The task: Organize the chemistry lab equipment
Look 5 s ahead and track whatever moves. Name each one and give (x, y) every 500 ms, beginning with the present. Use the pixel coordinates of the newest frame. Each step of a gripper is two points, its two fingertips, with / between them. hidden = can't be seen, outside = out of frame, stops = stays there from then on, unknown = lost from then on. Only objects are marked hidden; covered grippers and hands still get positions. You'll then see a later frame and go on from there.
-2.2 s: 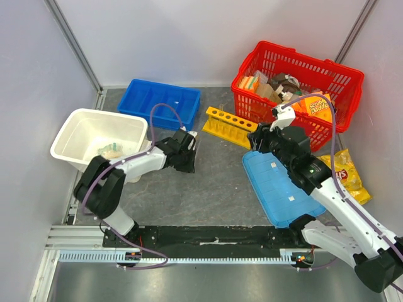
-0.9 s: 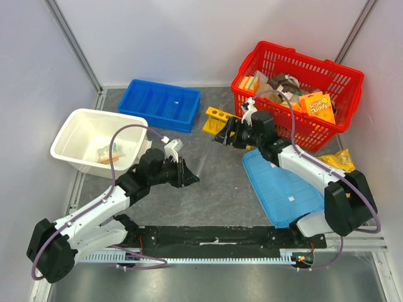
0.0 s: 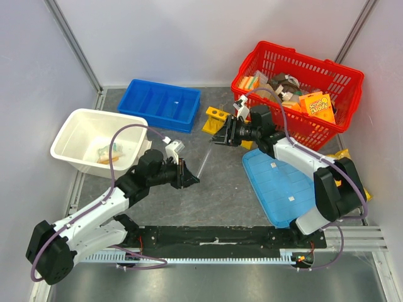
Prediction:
long glass test tube: (205, 161) (205, 161) (206, 159) (212, 150) (227, 119) (236, 110) (234, 108) (230, 110) (228, 113) (227, 116) (227, 118)
robot's left gripper: (197, 179)/(198, 179) (197, 180)/(198, 180) (196, 179)/(198, 180) (191, 175)/(199, 178) (183, 157)/(194, 162) (171, 154)/(183, 160) stops
robot's right gripper: (210, 140)/(215, 142) (210, 140)/(214, 141) (211, 141)/(213, 142) (217, 131)/(219, 132) (234, 97)/(237, 96) (243, 86)/(246, 86) (235, 86)/(239, 85) (229, 89)/(232, 88) (227, 93)/(230, 92) (225, 95)/(229, 94) (225, 98)/(229, 97)

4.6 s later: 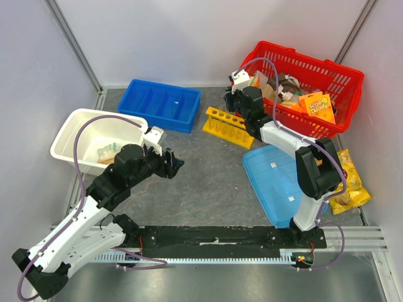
robot's left gripper: (171, 155)/(183, 161) (170, 155)/(182, 161) (170, 155)/(182, 161) (170, 155)/(182, 161) (169, 154)/(181, 160) (169, 154)/(181, 159) (167, 145)/(181, 147) (170, 156)/(180, 156) (170, 159)/(179, 159) (169, 156)/(178, 156) (172, 155)/(176, 155)
robot's right gripper: (225, 96)/(229, 95) (225, 99)/(229, 98) (225, 99)/(229, 98) (225, 99)/(229, 98) (225, 100)/(229, 99) (223, 101)/(231, 98) (227, 95)/(240, 91) (242, 108)/(256, 104) (243, 111)/(257, 107) stops

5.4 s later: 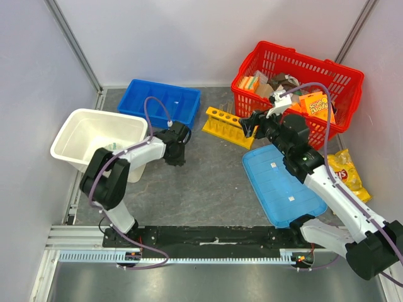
short glass test tube: hidden hidden (197, 161) (197, 162) (197, 162) (197, 162) (197, 162) (197, 160) (198, 142) (205, 108) (213, 104)
robot's left gripper: (177, 164)/(180, 164) (188, 177)/(190, 177) (193, 173)/(196, 174) (194, 173)/(196, 174) (194, 173)/(196, 173) (194, 173)/(196, 174) (194, 173)/(196, 174) (192, 172)/(196, 173) (184, 164)/(197, 168) (170, 152)/(185, 159) (167, 153)/(182, 160)
robot's right gripper: (240, 120)/(254, 116) (216, 148)/(227, 145) (199, 148)/(207, 148) (197, 152)/(204, 153) (196, 152)/(202, 153) (196, 149)/(199, 150) (196, 150)/(200, 151) (197, 151)/(199, 151) (199, 133)/(201, 133) (207, 90)/(211, 89) (213, 89)/(216, 87)

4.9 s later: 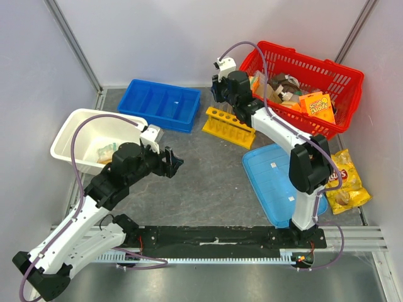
short glass test tube: (213, 103) (213, 106) (213, 111) (213, 115) (213, 118) stops
light blue plastic lid: (285, 184) (285, 184) (285, 184) (285, 184) (285, 184) (285, 184) (285, 184) (285, 184) (285, 184) (279, 184) (255, 192)
robot's left gripper: (167, 153)/(182, 160) (166, 153)/(181, 160) (166, 153)/(181, 160) (166, 153)/(181, 160) (166, 153)/(181, 160) (164, 152)/(180, 159) (161, 151)/(177, 158) (152, 151)/(168, 156) (152, 151)/(168, 157) (153, 153)/(166, 157) (161, 160)/(174, 161)
robot's right gripper: (213, 88)/(217, 87) (213, 93)/(216, 92) (212, 96)/(216, 94) (211, 96)/(215, 94) (209, 100)/(215, 97) (206, 96)/(216, 91) (219, 99)/(231, 96) (244, 162)/(253, 160) (245, 174)/(252, 173) (241, 179)/(241, 179) (220, 191)/(220, 191)

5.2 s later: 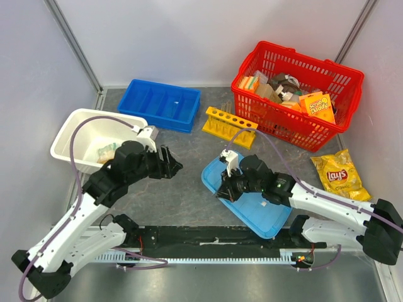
light blue plastic lid: (247, 194) (235, 197) (232, 199) (224, 189) (217, 184) (210, 179) (208, 165) (206, 150) (203, 138) (194, 138) (195, 134)
robot's left gripper: (168, 164)/(181, 165) (181, 180)/(193, 180) (192, 182)/(194, 182) (188, 174)/(190, 175) (181, 169)/(183, 170) (172, 167)/(174, 168) (167, 163)/(169, 164) (148, 147)/(163, 150) (148, 136)/(162, 136) (152, 135)/(163, 131) (161, 140)/(162, 140)
robot's right gripper: (215, 196)/(215, 196) (204, 206)/(204, 206) (199, 208)/(199, 208) (195, 192)/(205, 178) (225, 145)/(241, 133) (226, 159)/(231, 149) (224, 165)/(224, 163) (223, 144)/(224, 142) (219, 132)/(221, 129) (199, 149)/(201, 146) (194, 158)/(195, 155)

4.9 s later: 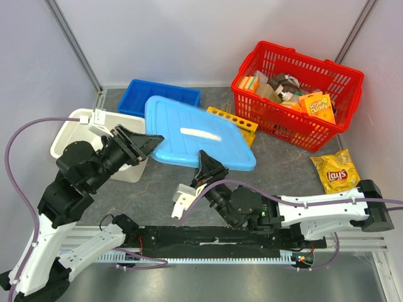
light blue plastic lid: (199, 134) (186, 133) (172, 134) (175, 132) (182, 134) (184, 131) (182, 129) (176, 124) (155, 109) (128, 100) (96, 125)
robot's left gripper: (158, 138)/(163, 136) (161, 143)/(163, 142) (153, 139)/(155, 139) (144, 140)/(145, 140) (147, 142)/(148, 142) (150, 139)/(151, 140) (138, 134)/(140, 133) (122, 148)/(131, 143) (107, 133)/(120, 129) (95, 130)/(112, 125) (112, 106)/(132, 102)
robot's right gripper: (196, 154)/(197, 151) (190, 174)/(199, 155) (202, 156)/(218, 139) (217, 147)/(225, 140) (221, 142)/(227, 138) (221, 145)/(222, 142) (223, 141)/(223, 141) (225, 133)/(225, 133) (202, 115)/(202, 115) (177, 108)/(177, 108) (139, 127)/(139, 127)

